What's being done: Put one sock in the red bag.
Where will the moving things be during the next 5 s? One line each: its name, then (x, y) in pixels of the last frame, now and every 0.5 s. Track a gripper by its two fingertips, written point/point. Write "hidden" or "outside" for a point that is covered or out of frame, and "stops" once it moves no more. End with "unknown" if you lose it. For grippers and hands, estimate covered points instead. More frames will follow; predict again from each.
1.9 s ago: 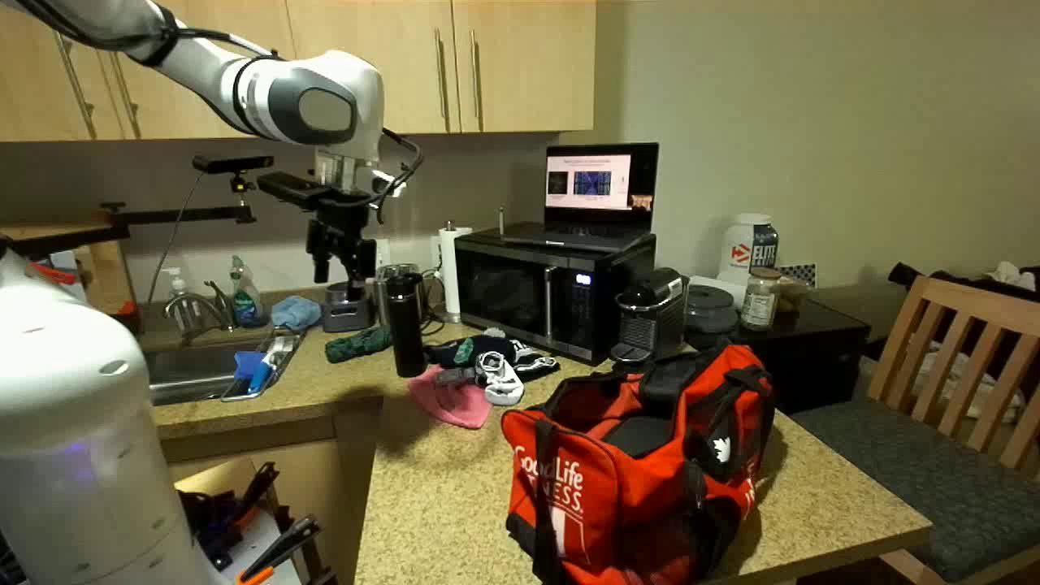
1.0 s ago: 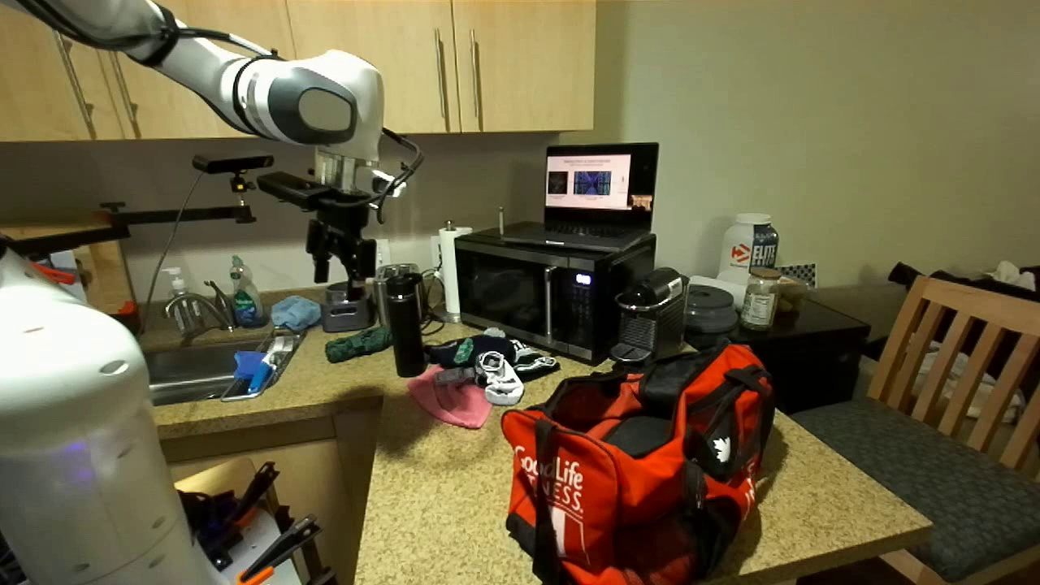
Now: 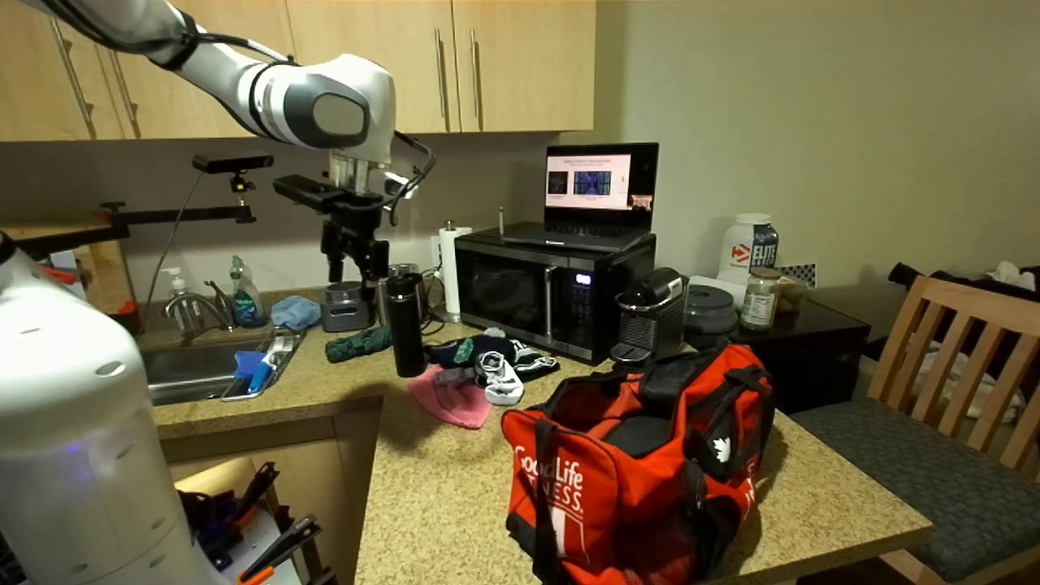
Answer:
gripper: (365, 300)/(337, 284) (396, 304)/(368, 289) (426, 307)/(397, 294) (444, 321)/(415, 307) (465, 329)/(438, 314) (480, 321)/(453, 307) (480, 330)/(452, 318) (481, 342)/(452, 332) (486, 345)/(457, 336) (488, 343)/(459, 335) (499, 357)/(469, 349)

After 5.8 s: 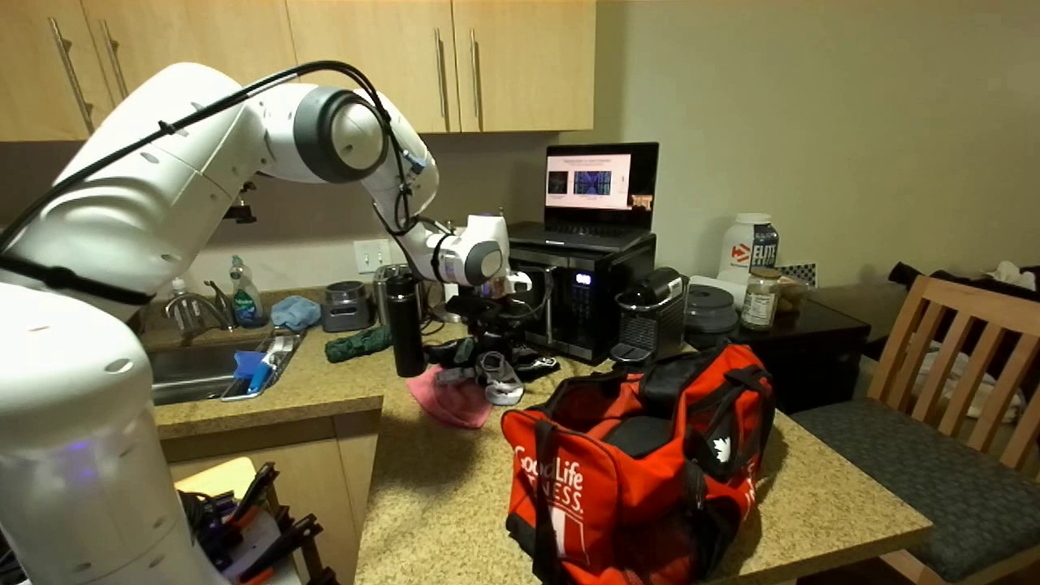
white Puma sock: (501, 379) (501, 379) (502, 379) (503, 375) (504, 366) (511, 345) (526, 330) (539, 321) (555, 317) (563, 316) (574, 327)
gripper: (512, 359)/(484, 351) (506, 361)/(490, 356) (499, 360)/(497, 359) (502, 356)/(501, 355) (503, 329)/(501, 329) (513, 308)/(511, 308) (530, 289)/(528, 289) (543, 274)/(541, 273) (558, 265)/(556, 265) (567, 263)/(565, 263) (574, 277)/(572, 277)

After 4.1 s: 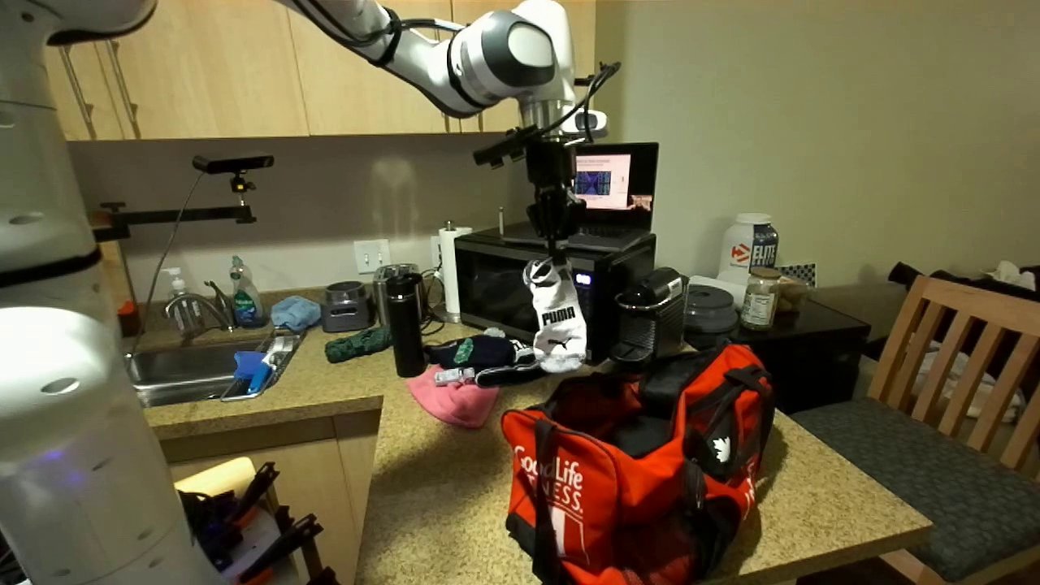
white Puma sock: (557, 317) (564, 316) (575, 329) (602, 350) (621, 369) (635, 384) (641, 399) (619, 444) stops
gripper: (560, 265)/(558, 265) (567, 263)/(565, 263) (576, 280)/(574, 280) (605, 298)/(603, 298) (627, 316)/(625, 316) (643, 333)/(641, 333) (650, 343)/(648, 342) (655, 341)/(638, 338) (615, 314)/(589, 310) (551, 266)/(524, 264) (510, 243)/(481, 238)

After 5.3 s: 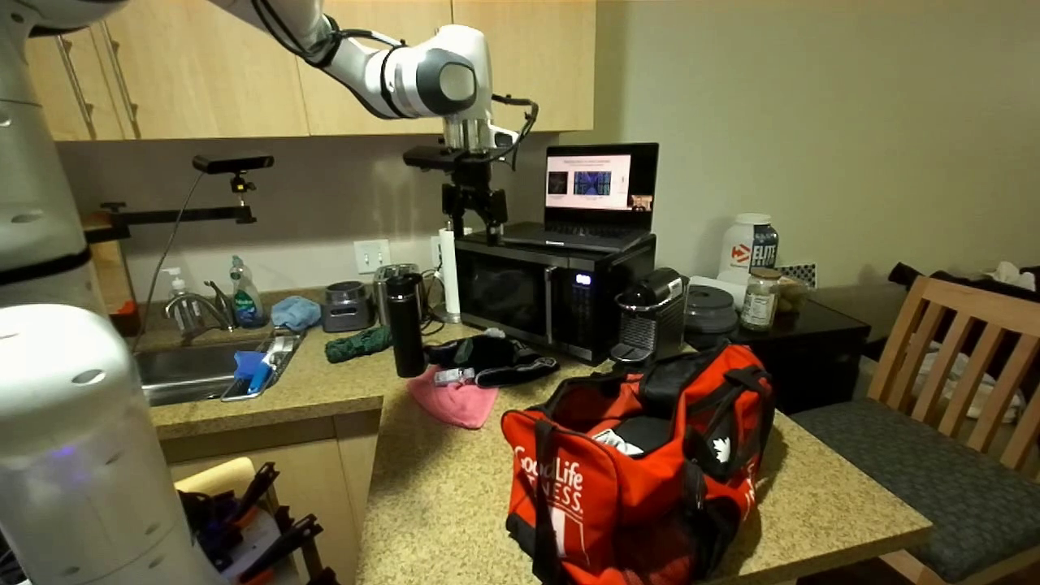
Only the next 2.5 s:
gripper: (491, 246)/(461, 238) (467, 268)/(436, 260) (456, 289)/(425, 280) (453, 299)/(422, 290) stops

